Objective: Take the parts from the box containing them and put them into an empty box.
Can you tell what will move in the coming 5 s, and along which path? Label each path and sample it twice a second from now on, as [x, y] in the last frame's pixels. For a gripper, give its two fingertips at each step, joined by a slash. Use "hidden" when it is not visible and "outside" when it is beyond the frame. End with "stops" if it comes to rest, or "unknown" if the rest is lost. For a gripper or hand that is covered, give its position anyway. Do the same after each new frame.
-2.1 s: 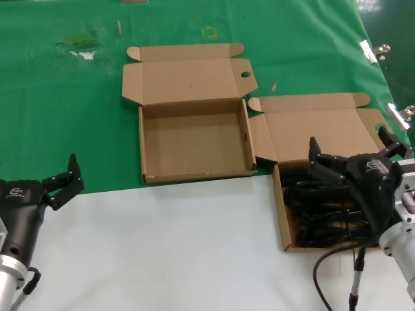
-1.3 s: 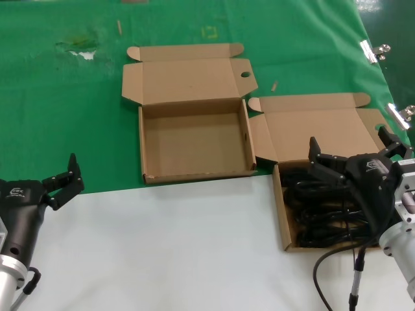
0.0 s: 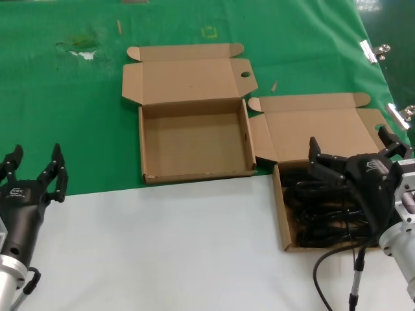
robot's left gripper: [18, 147]/[56, 146] [29, 145]/[47, 145] [36, 144]/[41, 144] stops
robot's right gripper: [314, 140]/[380, 130] [309, 141]/[375, 130] [289, 156]/[351, 131] [276, 178]/[323, 128] [307, 198]/[324, 128] [350, 225]/[334, 156] [369, 215]/[347, 154] [363, 215]/[341, 156] [356, 212]/[339, 164] [348, 199]/[339, 171] [345, 197]/[341, 185]

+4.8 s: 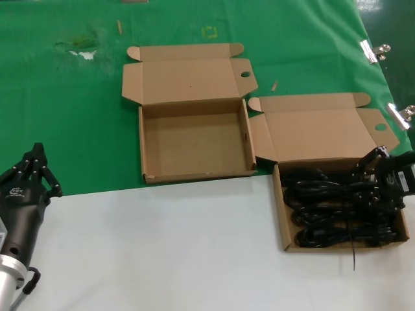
black coiled power cable: [340, 192] [340, 192] [344, 183] [305, 157] [259, 131] [229, 124] [215, 130] [200, 135] [199, 144] [197, 151] [197, 151]
robot's right gripper: [346, 198]/[340, 180] [344, 196]/[342, 189] [347, 183]/[345, 178] [309, 160]/[309, 154] [258, 126]/[258, 120] [214, 117]/[213, 113] [198, 129]/[198, 125] [200, 138]/[199, 134] [201, 141]/[200, 131] [208, 137]/[206, 107] [231, 136]/[235, 84]

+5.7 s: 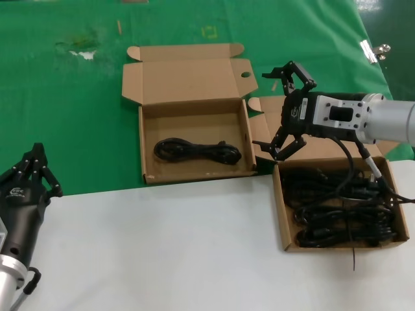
robot's left gripper: [36, 144]/[40, 144] [31, 144]/[45, 144] [21, 146]/[53, 146] [4, 151]/[66, 151] outside/[71, 153] stops
robot's right gripper: [254, 142]/[263, 78] [242, 139]/[262, 77] [237, 134]/[271, 78] [246, 130]/[294, 84] [269, 129]/[328, 97] [303, 134]/[368, 119] [309, 135]/[374, 123] stops

